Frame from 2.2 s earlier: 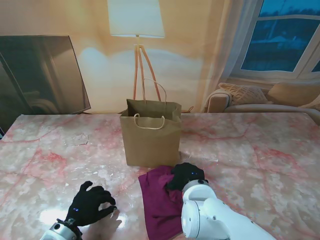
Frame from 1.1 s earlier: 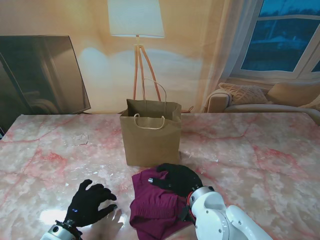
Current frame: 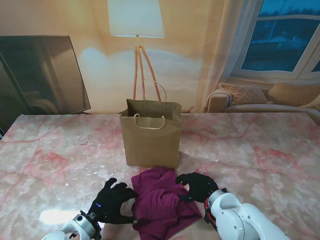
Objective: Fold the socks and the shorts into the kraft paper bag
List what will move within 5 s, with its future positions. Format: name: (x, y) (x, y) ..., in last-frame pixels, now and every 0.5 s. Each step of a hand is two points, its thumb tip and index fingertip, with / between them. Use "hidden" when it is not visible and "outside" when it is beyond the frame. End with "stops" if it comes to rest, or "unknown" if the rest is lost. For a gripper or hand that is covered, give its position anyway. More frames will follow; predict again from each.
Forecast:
purple shorts: (162, 203) (162, 204) (161, 202) (158, 201) (152, 201) (150, 202) (151, 202) (150, 202) (150, 203) (145, 205) (140, 209)
left robot hand: (135, 221)/(138, 196) (137, 225)/(139, 197) (134, 214)/(138, 197) (131, 206)/(136, 199) (124, 204)/(127, 198) (119, 199)/(118, 197) (130, 208)/(128, 187) (131, 204)/(136, 192) (123, 209)/(129, 199) (113, 213)/(121, 200) (111, 216)/(118, 201)
right robot hand: (180, 197)/(177, 181) (181, 196)/(173, 176) (175, 195)/(168, 185) (168, 195)/(161, 190) (163, 190)/(164, 183) (158, 180)/(166, 178) (159, 179)/(166, 177) (161, 185)/(166, 174) (168, 186)/(171, 172) (163, 193)/(164, 173) (163, 196)/(160, 183)

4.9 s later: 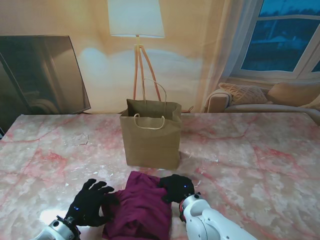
purple shorts: (140, 209) (138, 210) (138, 210) (137, 209) (137, 207) (141, 201) (142, 199) (142, 196) (146, 207) (150, 216) (150, 217)
left robot hand: (111, 217)/(118, 202) (111, 212)/(114, 195) (115, 195)/(118, 183) (118, 200)/(121, 191) (121, 202)/(123, 189) (125, 193)/(124, 164) (126, 184)/(130, 173) (123, 181)/(127, 170) (126, 196)/(131, 188) (127, 210)/(133, 201) (128, 210)/(130, 191)
right robot hand: (163, 198)/(159, 185) (165, 190)/(163, 179) (163, 190)/(167, 170) (156, 191)/(158, 174) (151, 189)/(149, 176) (150, 182)/(148, 170) (150, 179)/(146, 167) (150, 178)/(145, 169) (156, 198)/(149, 190) (162, 214)/(152, 208) (163, 223)/(152, 218)

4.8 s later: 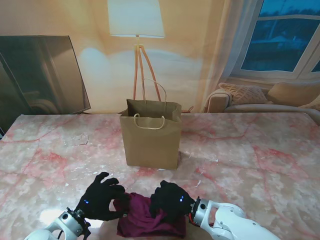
purple shorts: (150, 217) (151, 218) (151, 218) (144, 211) (136, 203) (115, 183) (94, 162) (80, 134) (85, 111) (97, 99) (108, 98)
left robot hand: (125, 215)/(128, 200) (132, 207)/(132, 186) (137, 217)/(138, 200) (130, 210)/(133, 195) (123, 204)/(127, 190) (106, 190)/(107, 175) (86, 172)/(83, 154) (69, 143)/(66, 124) (72, 116)/(72, 98) (85, 99)/(86, 82) (96, 95)/(98, 78)
right robot hand: (164, 219)/(153, 214) (162, 225)/(151, 220) (164, 223)/(151, 218) (167, 216)/(155, 206) (171, 209)/(158, 193) (178, 197)/(169, 180) (182, 187)/(175, 171) (183, 182)/(177, 167) (182, 180)/(177, 166) stops

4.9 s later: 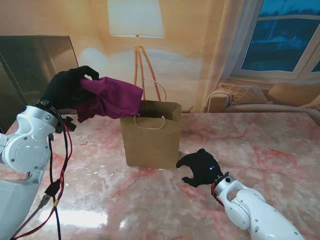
purple shorts: (106, 98) (114, 101) (113, 95) (118, 93) (124, 95) (132, 100) (135, 97) (135, 94) (137, 97) (140, 103) (143, 109)
left robot hand: (94, 95)/(97, 78) (102, 95)/(105, 80) (104, 89)/(107, 75) (111, 87)/(115, 73) (119, 89)/(124, 76) (128, 93)/(134, 81) (132, 90)/(137, 77) (132, 86)/(135, 74) (136, 90)/(138, 77) (142, 98)/(145, 85) (148, 105)/(152, 92)
right robot hand: (183, 179)/(178, 166) (183, 179)/(178, 166) (183, 179)/(178, 166) (184, 179)/(179, 166) (185, 179)/(181, 166) (186, 179)/(182, 166) (187, 178)/(183, 166) stops

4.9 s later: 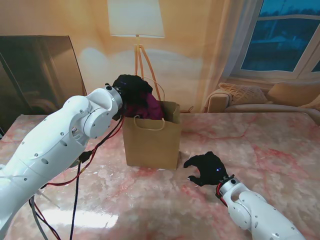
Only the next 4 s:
purple shorts: (142, 109) (147, 109) (151, 113) hidden hidden hidden hidden hidden hidden
left robot hand: (147, 105)/(151, 92) (152, 106)/(158, 93) (155, 113)/(161, 98) (158, 116)/(161, 101) (159, 109)/(159, 94) (151, 92)/(150, 77) (126, 111)/(125, 86) (117, 149)/(112, 121) (123, 170)/(120, 146)

